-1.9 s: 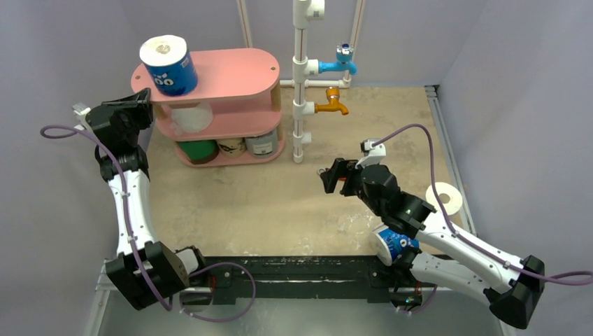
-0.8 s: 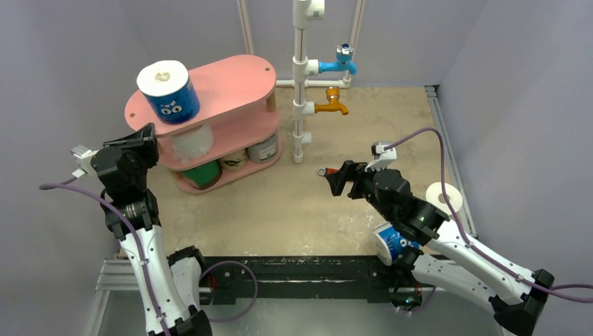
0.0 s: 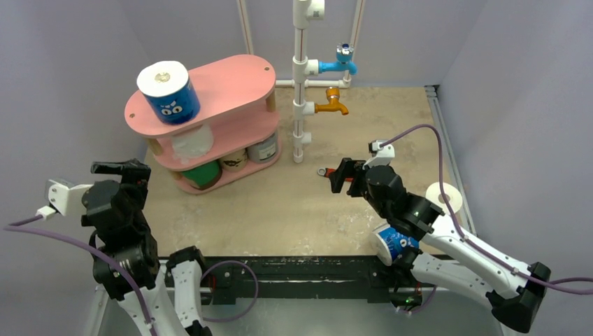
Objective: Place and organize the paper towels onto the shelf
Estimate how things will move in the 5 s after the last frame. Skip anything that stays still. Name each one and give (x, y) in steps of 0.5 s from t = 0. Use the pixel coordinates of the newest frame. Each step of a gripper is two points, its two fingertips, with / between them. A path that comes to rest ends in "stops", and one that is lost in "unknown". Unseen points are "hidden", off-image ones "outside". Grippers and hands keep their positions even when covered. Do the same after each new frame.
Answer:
robot's left gripper: (126, 191)/(134, 160) (176, 216)/(191, 195) (205, 218)/(221, 205) (212, 220)/(228, 209) (214, 221)/(230, 211) (214, 220)/(229, 208) (215, 218)/(229, 207) stops
robot's right gripper: (330, 173)/(357, 173) (338, 171)/(366, 175) (392, 161)/(418, 178) (418, 158)/(444, 177) (415, 171)/(439, 190) (420, 179)/(441, 199) (427, 183)/(439, 194) (429, 175)/(431, 177) (413, 169)/(435, 186) (415, 173)/(435, 190) (424, 177)/(442, 194)

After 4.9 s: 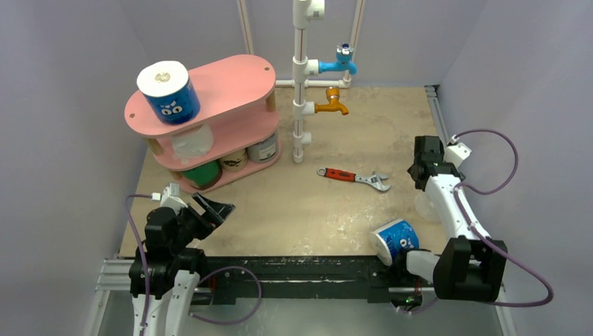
white paper roll: (436, 201) (434, 200) (408, 198) (370, 200) (318, 194) (297, 191) (289, 210) stops
robot's left gripper: (219, 217)/(233, 206) (220, 217)/(233, 206) (220, 218)/(233, 206) (212, 215)/(226, 202) (212, 225)/(224, 209) (220, 230)/(232, 214) stops
robot's right gripper: (423, 175)/(442, 193) (429, 182)/(437, 189) (422, 175)/(429, 180) (363, 192)/(372, 193) (301, 191)/(310, 187) (269, 190)/(276, 183) (281, 221)/(284, 212) (277, 221)/(290, 196) (287, 195)/(312, 200) (296, 206)/(317, 215) (291, 208)/(312, 216)

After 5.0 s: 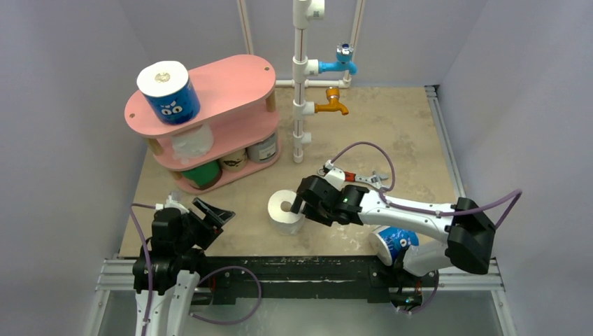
white paper roll: (286, 212) (289, 213) (264, 178) (253, 153) (251, 150) (239, 135) (234, 130) stops
robot's right gripper: (292, 208)/(314, 216) (294, 212)/(303, 215) (274, 178)/(285, 181) (261, 149)/(272, 152) (259, 147)/(271, 151) (249, 128)/(260, 132) (242, 124)/(254, 129) (237, 122)/(253, 128) (233, 120)/(252, 128) (229, 120)/(253, 127) (237, 147)/(258, 138)

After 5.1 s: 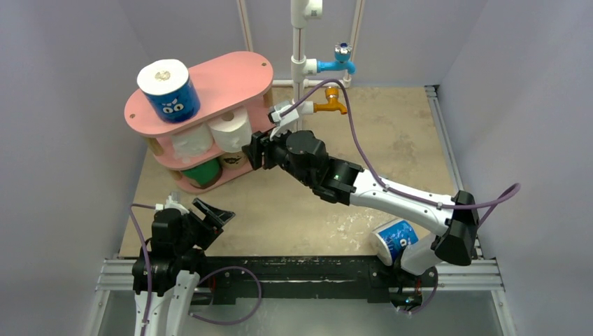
robot's left gripper: (221, 229)/(233, 214) (221, 229)/(232, 214) (221, 229)/(232, 214) (222, 229)/(233, 214) (222, 229)/(233, 214) (222, 229)/(233, 214) (222, 229)/(233, 214) (231, 225)/(242, 213) (237, 219)/(247, 205) (235, 224)/(245, 207) (238, 225)/(248, 208)
robot's right gripper: (243, 146)/(259, 138) (248, 145)/(253, 142) (242, 146)/(247, 143) (239, 138)/(244, 135) (237, 131)/(242, 128) (241, 136)/(252, 131) (289, 151)/(313, 145) (377, 168)/(403, 184) (394, 185)/(419, 205) (401, 204)/(425, 228) (381, 214)/(411, 229)

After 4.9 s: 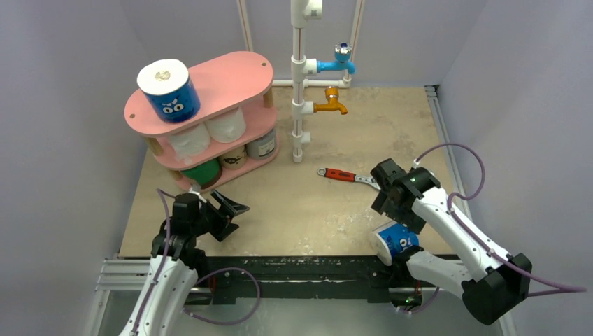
blue-wrapped paper roll: (395, 242) (393, 242) (360, 238) (358, 236) (352, 245) (331, 249) (320, 248) (314, 248) (312, 248) (308, 237) (302, 220)
robot's left gripper: (238, 225)/(248, 208) (239, 223)/(248, 206) (239, 224)/(249, 207) (242, 222)/(251, 207) (243, 223)/(253, 208) (250, 222)/(260, 211) (271, 237)/(284, 234) (286, 252)/(300, 251) (291, 240)/(303, 239) (289, 240)/(301, 238) (262, 225)/(273, 223)
robot's right gripper: (383, 212)/(412, 229) (372, 221)/(404, 230) (312, 219)/(343, 221) (332, 185)/(361, 199) (353, 211)/(380, 226) (307, 226)/(335, 235) (314, 217)/(340, 227) (310, 232)/(332, 237) (308, 240)/(323, 241) (308, 239)/(314, 239) (300, 218)/(309, 215)

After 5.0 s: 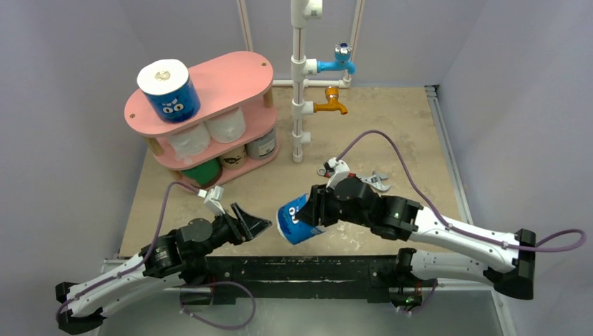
blue-wrapped paper roll: (301, 219) (297, 218) (299, 220) (302, 222) (302, 223) (302, 223) (294, 209) (273, 169) (251, 131) (227, 100) (224, 83)
robot's left gripper: (260, 225)/(271, 222) (248, 231)/(263, 227) (245, 232)/(262, 228) (246, 229)/(265, 226) (244, 227)/(261, 224) (230, 231)/(246, 228) (213, 230)/(227, 225) (207, 232)/(222, 226) stops
robot's right gripper: (298, 215)/(308, 212) (291, 214)/(302, 209) (288, 219)/(307, 209) (296, 211)/(321, 202) (303, 218)/(324, 214) (305, 216)/(320, 215) (308, 216)/(320, 215) (300, 178)/(313, 178) (260, 124)/(273, 125) (238, 94)/(252, 97) (233, 75)/(247, 79)

